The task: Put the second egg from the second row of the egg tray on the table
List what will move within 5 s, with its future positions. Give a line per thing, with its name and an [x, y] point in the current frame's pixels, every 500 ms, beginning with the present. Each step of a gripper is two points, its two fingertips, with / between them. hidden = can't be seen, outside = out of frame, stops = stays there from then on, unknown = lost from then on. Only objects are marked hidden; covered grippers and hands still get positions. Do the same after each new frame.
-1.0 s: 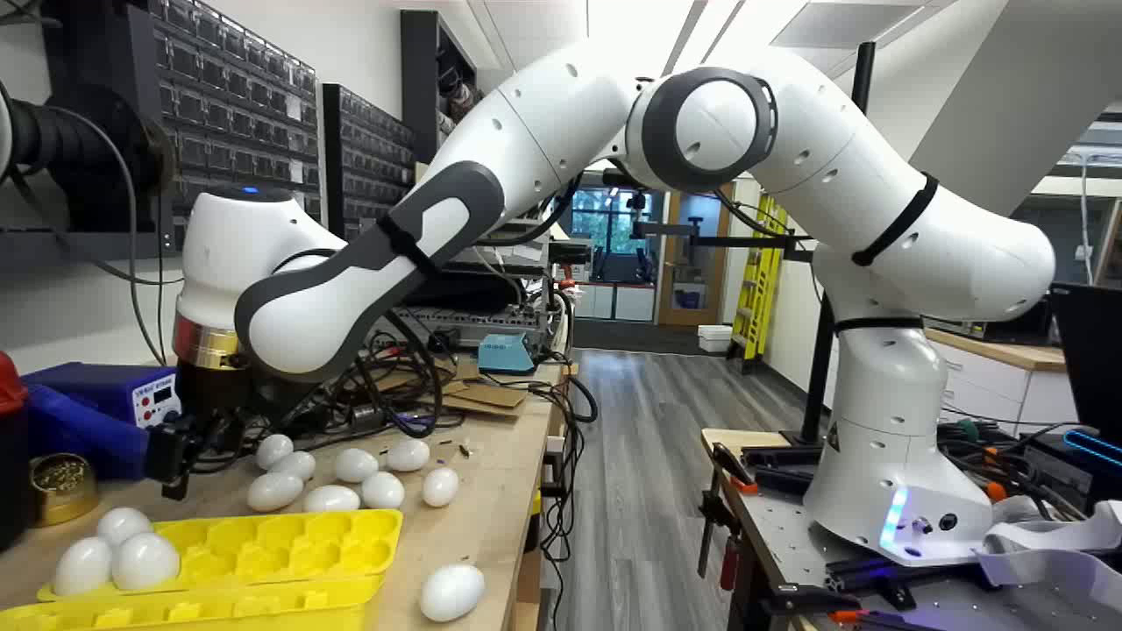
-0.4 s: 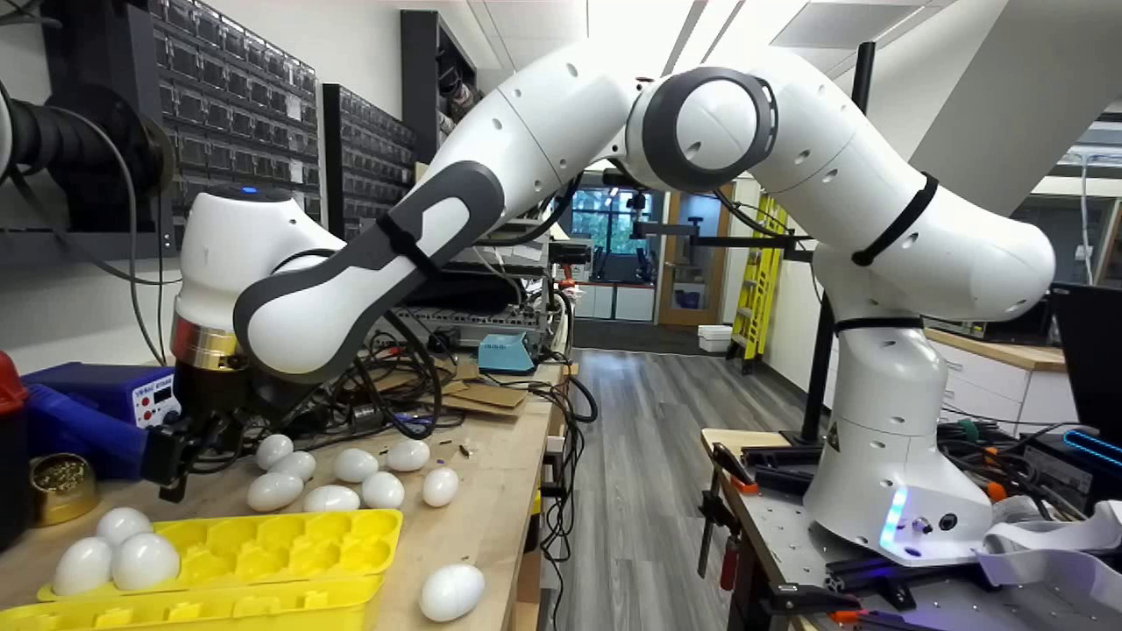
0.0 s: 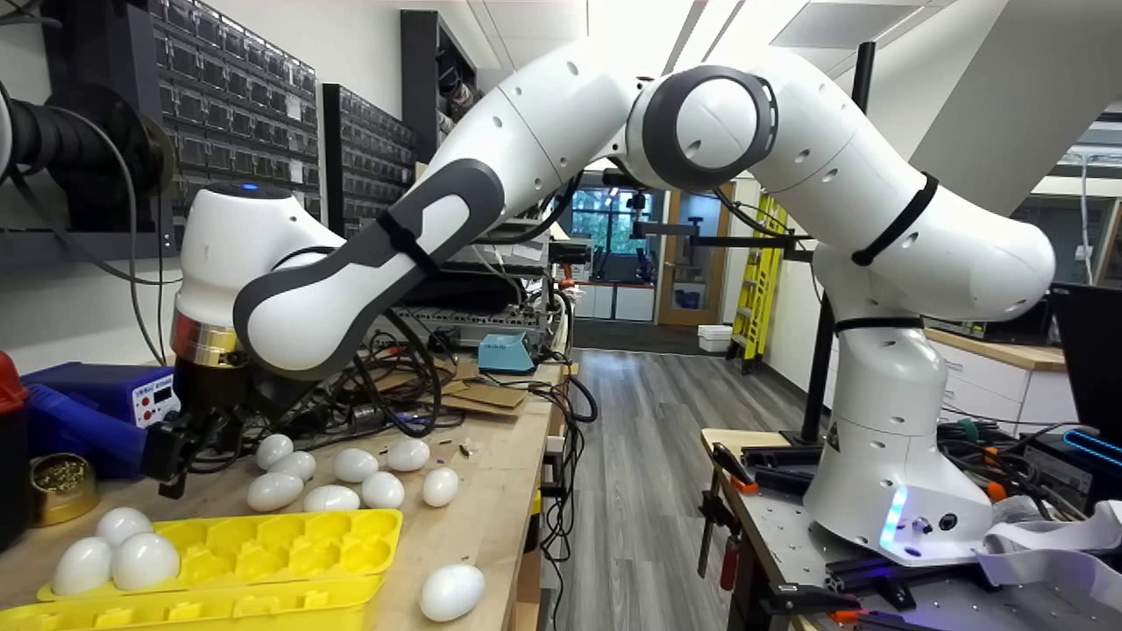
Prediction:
gripper: [228, 445]/[174, 490] [228, 421]/[174, 462] [243, 403]/[193, 442] [265, 412]/[218, 452] [271, 406]/[223, 444] [258, 421]/[208, 462] [252, 439]/[200, 484] [238, 463]/[183, 513] [219, 482]/[159, 536] [203, 494]/[138, 549] [194, 512]/[126, 569]

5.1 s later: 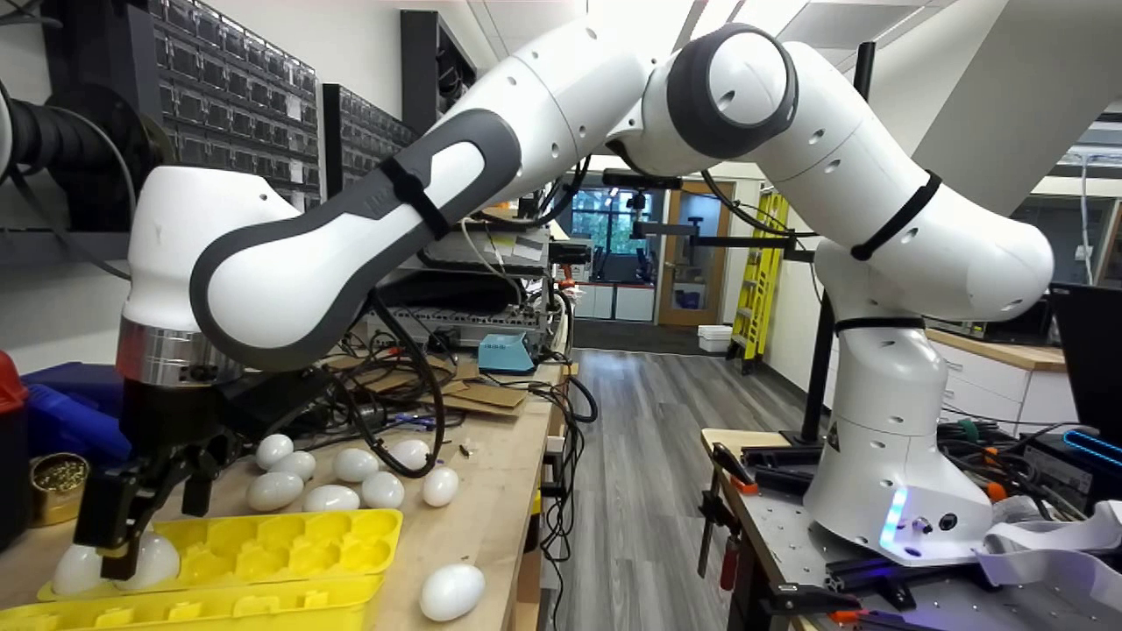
white egg: [146, 564] [145, 564] [133, 557] [123, 503] [155, 467] [215, 439] [283, 415] [332, 410] [360, 416] [371, 429] [364, 438]
gripper: [192, 513]/[122, 571] [163, 540]/[111, 581] [147, 538]/[108, 567] [135, 488]/[97, 511] [164, 448]/[131, 467] [228, 416]/[205, 434] [293, 394]/[277, 412] [335, 398]/[324, 417] [363, 401]/[354, 421] [376, 418]/[367, 438] [370, 426]/[360, 446]

